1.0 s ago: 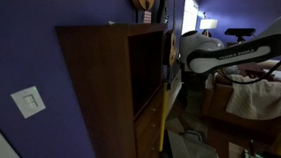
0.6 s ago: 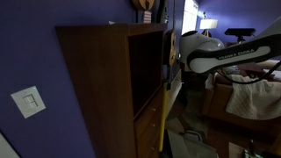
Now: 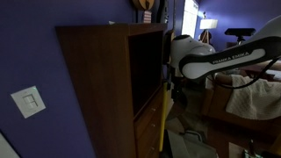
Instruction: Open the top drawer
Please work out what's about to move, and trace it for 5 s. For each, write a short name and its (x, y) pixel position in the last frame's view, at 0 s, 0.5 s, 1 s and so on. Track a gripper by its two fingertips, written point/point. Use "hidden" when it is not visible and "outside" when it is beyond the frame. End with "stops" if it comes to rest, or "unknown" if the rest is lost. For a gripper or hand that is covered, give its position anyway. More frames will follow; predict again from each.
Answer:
wooden drawer with metal knob: (148, 113) (148, 113) (148, 113) (148, 113) (148, 113) (148, 113) (148, 113) (149, 113) (150, 114) (151, 116) (153, 117)
gripper: (180, 91)/(176, 101) (171, 95)/(167, 106) (168, 95)/(162, 105) (163, 100)/(157, 107) (159, 103)/(153, 111) (157, 108)/(154, 112) (155, 111)/(154, 112) (155, 111)/(154, 112) (157, 112)/(156, 113) (162, 113)/(161, 115) (165, 114)/(165, 116)

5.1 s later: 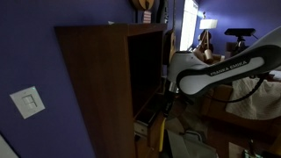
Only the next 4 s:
wooden drawer with metal knob: (153, 117) (155, 118) (157, 120) stops
gripper: (167, 115)/(166, 116) (171, 117)/(170, 118) (175, 118)/(175, 120) (179, 120)/(178, 123) (187, 127)/(186, 138) (188, 118)/(185, 131) (192, 100)/(187, 111) (192, 81)/(185, 89) (192, 72)/(184, 79)

